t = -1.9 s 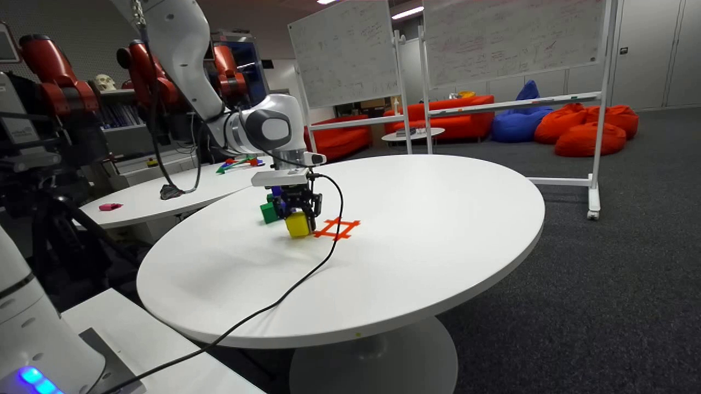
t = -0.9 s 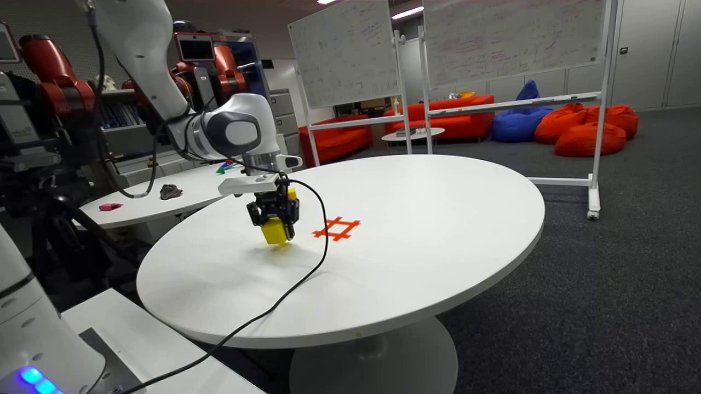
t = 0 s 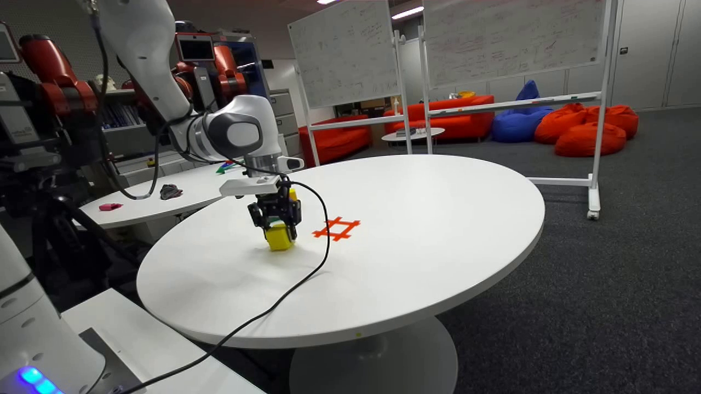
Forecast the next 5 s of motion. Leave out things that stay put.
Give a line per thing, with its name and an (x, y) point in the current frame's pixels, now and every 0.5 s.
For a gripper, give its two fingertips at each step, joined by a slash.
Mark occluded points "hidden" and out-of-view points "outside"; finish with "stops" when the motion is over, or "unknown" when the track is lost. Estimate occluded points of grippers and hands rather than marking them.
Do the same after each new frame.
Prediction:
gripper: (293, 240)/(273, 241) (296, 238)/(269, 239) (296, 238)/(269, 239) (299, 236)/(270, 237) (293, 237)/(262, 239) (280, 235)/(249, 239) (271, 229)/(239, 235) (271, 229)/(239, 235) (265, 210)/(234, 220) (263, 192)/(233, 205) (263, 194)/(234, 204)

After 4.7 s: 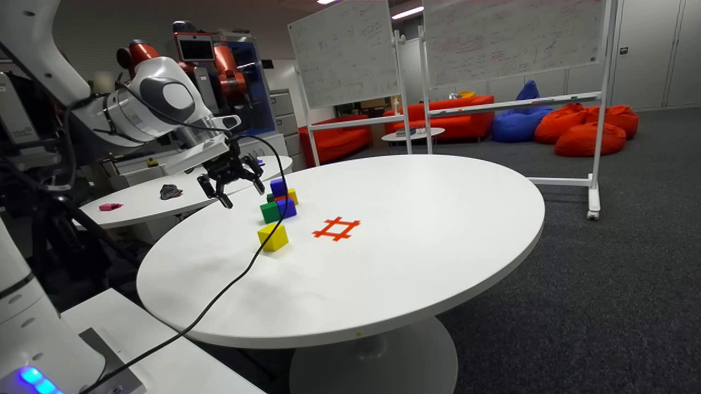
gripper: (263, 193)/(233, 206) (264, 193)/(236, 200) (268, 190)/(243, 191) (268, 189)/(244, 189) (271, 187)/(248, 184) (273, 180)/(251, 177) (272, 192)/(252, 189) (269, 191)/(251, 188) (269, 192)/(251, 188) (267, 191)/(247, 190) (259, 190)/(236, 194)

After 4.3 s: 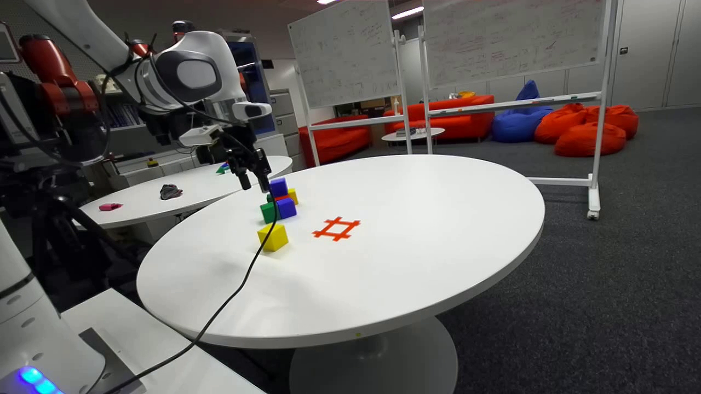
gripper: (268, 192)/(249, 189) (263, 191)/(241, 193) (258, 190)/(234, 195) (263, 189)/(240, 193) (275, 183)/(253, 186) (277, 183)/(254, 185) (291, 184)/(268, 186) (292, 189)/(269, 191) stops

